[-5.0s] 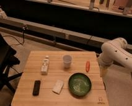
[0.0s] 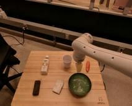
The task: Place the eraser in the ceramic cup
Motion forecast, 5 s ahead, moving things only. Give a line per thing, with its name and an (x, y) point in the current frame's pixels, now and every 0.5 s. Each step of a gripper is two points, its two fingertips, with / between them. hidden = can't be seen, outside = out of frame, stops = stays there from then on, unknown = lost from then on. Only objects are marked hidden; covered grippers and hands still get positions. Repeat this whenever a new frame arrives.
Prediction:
robot's right gripper: (77, 70)/(72, 57) (75, 70)/(70, 57) (71, 70)/(65, 57) (67, 70)/(61, 57) (64, 70)/(52, 62) (59, 73)/(46, 67) (54, 78)/(39, 73) (54, 76)/(39, 71) (52, 79)/(38, 74) (51, 79)/(37, 74) (50, 80)/(36, 75)

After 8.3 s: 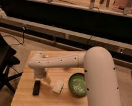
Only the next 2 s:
robot's right gripper: (48, 84)/(35, 80) (43, 85)/(29, 83) (43, 87)/(28, 86) (40, 88)/(30, 87) (36, 86)/(35, 86)

